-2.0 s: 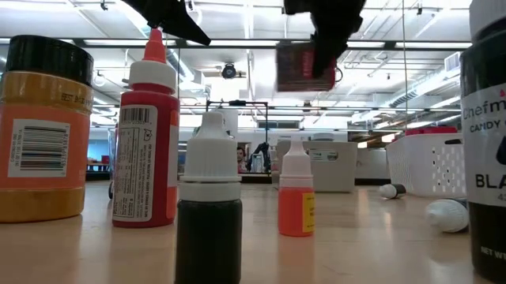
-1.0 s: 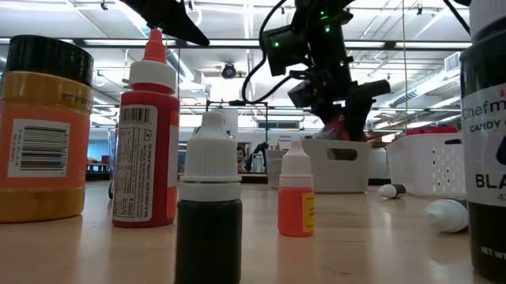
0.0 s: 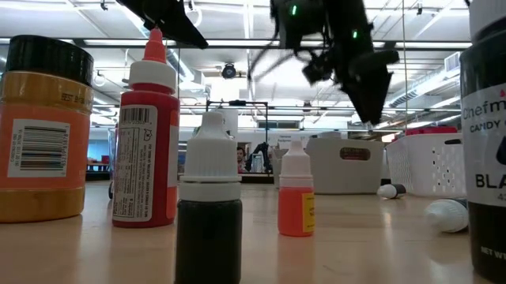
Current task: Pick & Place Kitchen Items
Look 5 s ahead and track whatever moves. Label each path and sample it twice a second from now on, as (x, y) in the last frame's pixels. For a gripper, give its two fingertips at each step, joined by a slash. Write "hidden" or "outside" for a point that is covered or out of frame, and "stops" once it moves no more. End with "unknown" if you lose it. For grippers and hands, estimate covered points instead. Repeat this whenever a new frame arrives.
robot's left gripper: (206, 46)/(207, 45) (207, 29)/(207, 27) (206, 28)/(207, 25) (210, 21)/(211, 17) (211, 18)/(213, 13) (218, 1)/outside stops
robot's right gripper: (378, 123)/(369, 120) (376, 38)/(372, 50) outside outside outside outside outside outside outside outside outside

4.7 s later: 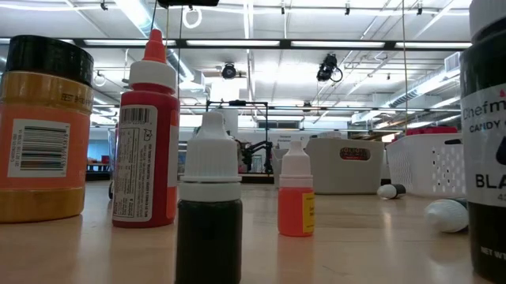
spice jar with dark label: hidden hidden hidden (443, 101) (343, 90) (300, 122) (293, 141) (294, 146) (294, 151) stops
robot's left gripper: (218, 2)/outside (218, 2)/outside (218, 2)/outside (219, 1)/outside (209, 10)/(212, 11) (208, 13)/(211, 14) (207, 15)/(210, 16) (206, 19)/(208, 21) (209, 19)/(211, 19) outside (204, 13)/outside
robot's right gripper: outside outside outside (403, 78)/(417, 96) (316, 86)/(341, 91) (270, 113)/(291, 116) (267, 140)/(287, 140) (259, 131)/(281, 131) (258, 72)/(276, 76) (277, 40)/(277, 60) (276, 35)/(273, 50)

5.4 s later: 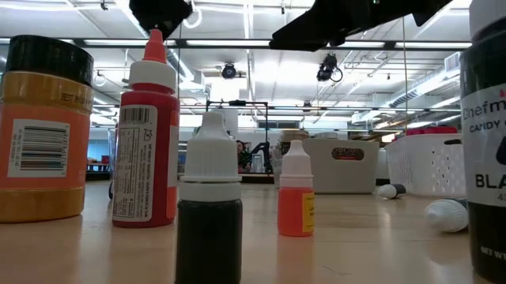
red spice tin: (346, 162) (346, 162) (346, 162) (346, 162) (346, 162) (346, 162) (346, 162) (319, 163) stops
light gray plastic bin: (327, 166) (327, 166) (327, 166) (327, 166) (327, 166) (327, 166) (327, 166) (312, 166) stops
orange spice jar with black lid: (43, 129) (43, 129) (46, 132) (40, 133) (118, 101) (236, 89) (289, 125) (282, 140) (296, 155) (299, 158) (299, 158)
robot's left gripper: (188, 13)/outside (126, 68)/(70, 25) (106, 90)/(52, 53) (81, 100)/(27, 69) (150, 72)/(135, 50) (240, 72)/(244, 60) (288, 106)/(294, 99) (279, 119)/(285, 116) (279, 118)/(284, 117) (264, 57)/(268, 49) (244, 40)/(245, 30)
robot's right gripper: (274, 39)/(270, 47) (274, 39)/(270, 46) (274, 38)/(270, 46) (274, 39)/(270, 46) (275, 56)/(276, 58) (328, 68)/(327, 78) (330, 71)/(332, 83) (331, 91)/(335, 102) (327, 92)/(333, 106) (329, 91)/(336, 108) (324, 76)/(330, 102)

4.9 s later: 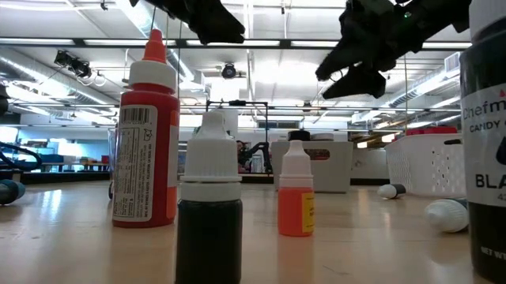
robot's left gripper: (244, 41)/(245, 31) (246, 39)/(246, 30) (248, 36)/(246, 28) (247, 51)/(244, 44) (247, 28)/(234, 14) (248, 24)/(233, 10) (247, 24)/(233, 10) (247, 24)/(232, 11) (247, 24)/(232, 11) (248, 24)/(233, 10) (249, 31)/(236, 19)
robot's right gripper: (318, 77)/(325, 98) (424, 121)/(441, 149) (479, 166)/(503, 164) (500, 167)/outside outside outside outside (490, 177)/(490, 177) (490, 180)/(495, 179) (500, 205)/outside (495, 213)/outside

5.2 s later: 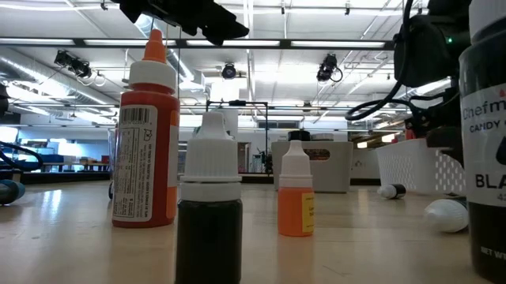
orange and brown spice packet: (477, 198) (467, 187) (414, 143) (325, 96) (275, 97) (283, 122) (292, 143) (302, 146) (307, 148) stops
robot's left gripper: (248, 32)/(236, 21) (248, 33)/(236, 21) (248, 29)/(234, 16) outside outside outside outside outside outside outside outside
robot's right gripper: (495, 213)/outside (496, 209)/(497, 209) (421, 148)/(422, 148) (300, 71)/(301, 71) (266, 118)/(267, 118) (279, 142)/(280, 141) (282, 145)/(288, 142) (279, 102)/(285, 102) (265, 90)/(268, 93) (249, 18)/(249, 30) outside

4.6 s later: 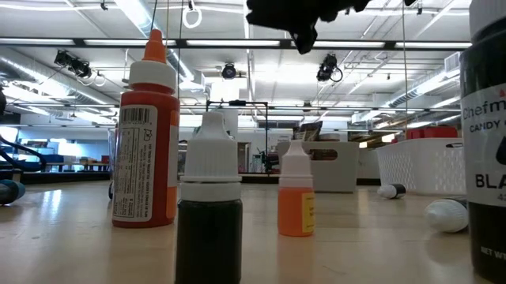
blue bottle with white cap: hidden hidden hidden hidden hidden hidden hidden hidden (398, 125) (380, 80) (396, 111)
robot's right gripper: (251, 6)/(250, 19) outside (434, 19)/(401, 43) outside/(482, 30) outside/(484, 84) outside/(478, 77) outside/(458, 84) outside/(483, 92) (382, 72)/(377, 75) (378, 53)/(381, 54) (388, 87)/(392, 87)

